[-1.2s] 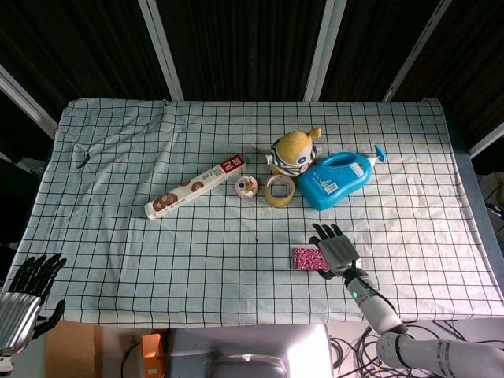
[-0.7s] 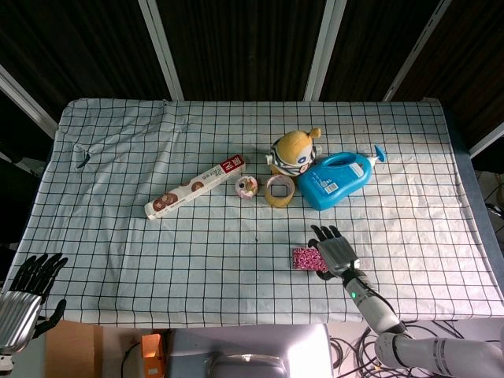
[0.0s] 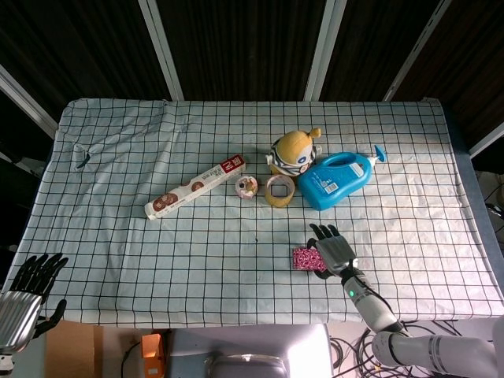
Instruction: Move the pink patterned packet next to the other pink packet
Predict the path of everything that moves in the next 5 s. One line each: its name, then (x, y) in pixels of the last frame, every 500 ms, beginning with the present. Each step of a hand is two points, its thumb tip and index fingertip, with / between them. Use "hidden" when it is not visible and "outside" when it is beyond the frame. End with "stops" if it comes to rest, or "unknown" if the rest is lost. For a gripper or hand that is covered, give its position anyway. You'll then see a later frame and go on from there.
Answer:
pink patterned packet: (310, 259) (331, 246) (344, 236) stops
pink patterned packet: hidden (310, 259) (310, 259) (310, 259) (310, 259) (310, 259) (310, 259) (312, 243) (301, 230) (298, 228) (298, 228)
blue detergent bottle: (337, 180) (337, 180) (337, 180) (337, 180) (337, 180) (337, 180) (337, 180) (337, 180) (343, 179) (352, 179) (352, 179)
right robot hand: (315, 271)/(308, 246) (333, 258)/(328, 233) (347, 250)/(343, 222) (335, 261)/(327, 232) (316, 269)/(308, 243) (313, 270)/(305, 246) (313, 270)/(306, 246) (313, 256)/(309, 232) (303, 243)/(298, 215) (311, 248)/(303, 210) (328, 256)/(319, 215)

